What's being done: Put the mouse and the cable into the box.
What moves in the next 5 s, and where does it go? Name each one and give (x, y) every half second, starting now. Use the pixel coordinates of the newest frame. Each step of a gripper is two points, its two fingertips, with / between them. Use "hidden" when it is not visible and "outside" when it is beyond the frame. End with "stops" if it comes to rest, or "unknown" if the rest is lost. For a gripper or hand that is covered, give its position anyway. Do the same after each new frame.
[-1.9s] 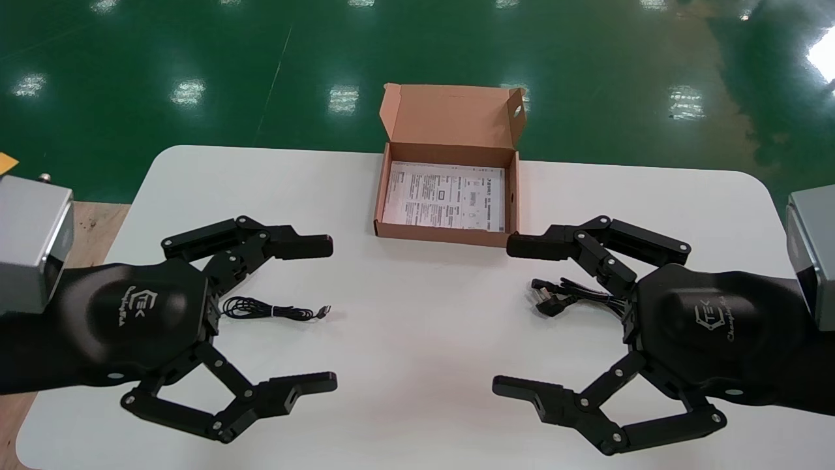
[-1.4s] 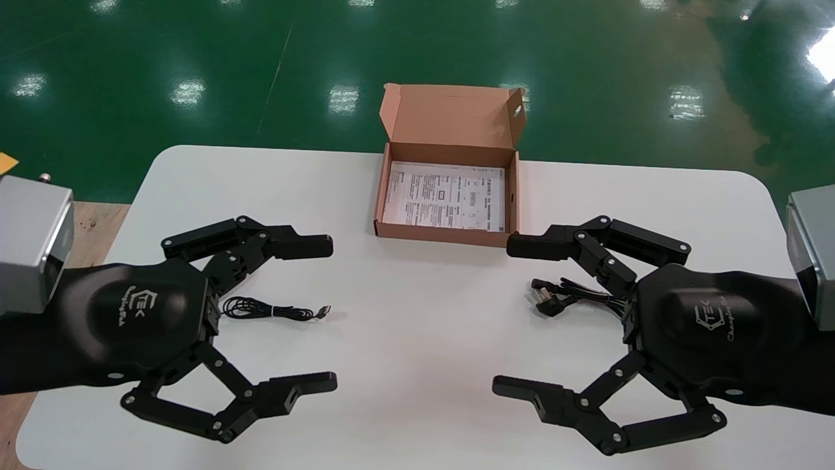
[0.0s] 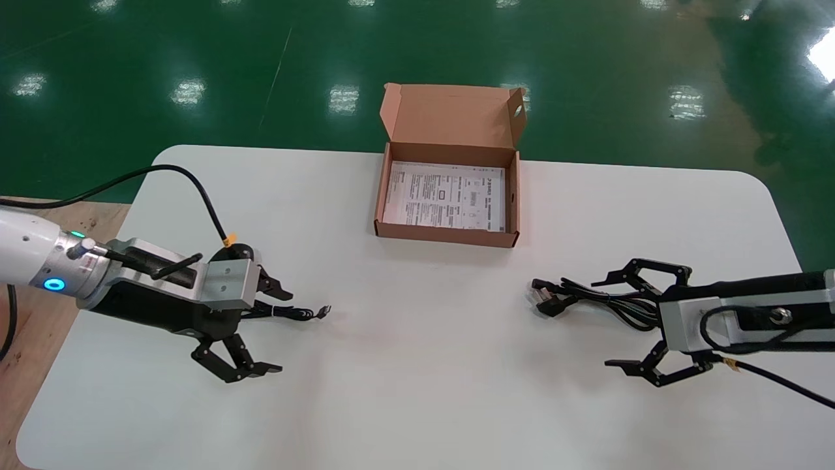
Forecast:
black wired mouse: (231, 265) (231, 265) (231, 265) (231, 265) (231, 265) (231, 265) (240, 265) hidden hidden (224, 29) hidden
black power cable: (601, 302) (601, 302) (601, 302) (600, 299) (596, 294) (594, 290) (587, 256) (527, 203) (441, 158) (444, 186) (454, 195)
robot's left gripper: (278, 365)/(289, 308) (261, 347)/(272, 295) (258, 342)/(268, 292) (260, 339)/(269, 293) (266, 331)/(271, 302) (270, 322)/(272, 312) (284, 274)/(285, 268) (268, 62)/(267, 56) outside outside outside
robot's right gripper: (611, 339)/(603, 280) (633, 317)/(627, 264) (641, 309)/(637, 258) (639, 307)/(635, 259) (634, 298)/(632, 268) (631, 288)/(630, 277) (622, 260)/(622, 256) (552, 147)/(552, 144) (487, 147)/(488, 144) (479, 167)/(479, 164) (512, 142)/(515, 130)

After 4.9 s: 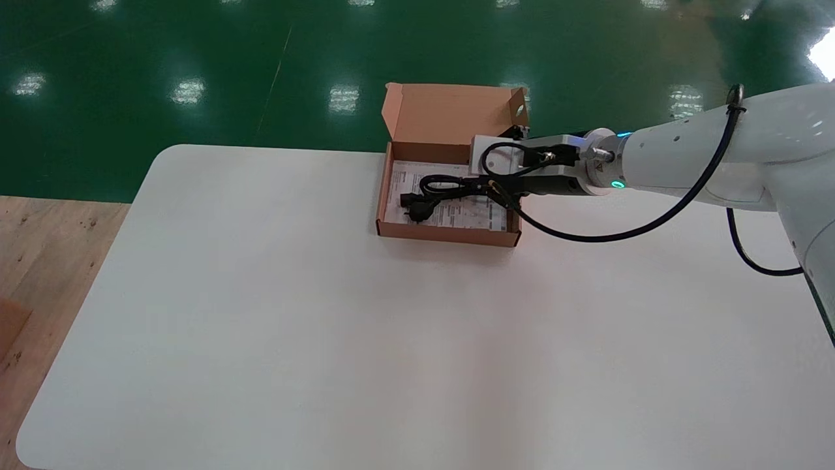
black wired mouse: hidden (394, 168) (510, 208) (465, 199) (465, 212) stops
robot's left gripper: outside (460, 58)/(460, 51) (477, 125)/(477, 119) (452, 138)/(451, 134) (445, 181)/(444, 176) (446, 190)/(443, 182) (449, 204)/(436, 180) (427, 223)/(404, 176) (380, 270)/(361, 198) (323, 377)/(321, 268) (316, 392)/(317, 278)
robot's right gripper: (496, 153)/(497, 145) (630, 85)/(644, 53) (785, 100)/(824, 43) (798, 118)/outside (766, 114)/(804, 48) (740, 118)/(777, 55) (661, 133)/(696, 73) (595, 168)/(626, 107) (542, 240)/(565, 167) (513, 362)/(522, 256) (513, 373)/(520, 263)

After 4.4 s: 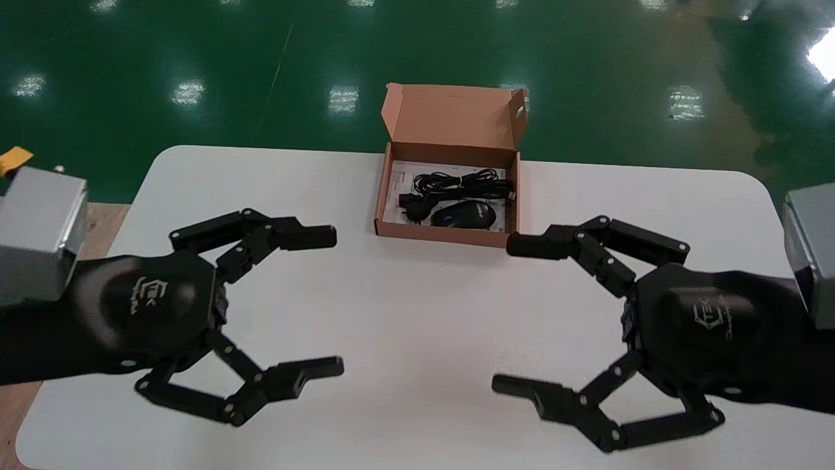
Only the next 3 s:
robot's left gripper: (332, 357)/(327, 254) (315, 396)/(316, 280) (320, 384)/(319, 272) stops
robot's right gripper: (516, 341)/(527, 242) (512, 376)/(519, 265) (514, 367)/(522, 259) stops

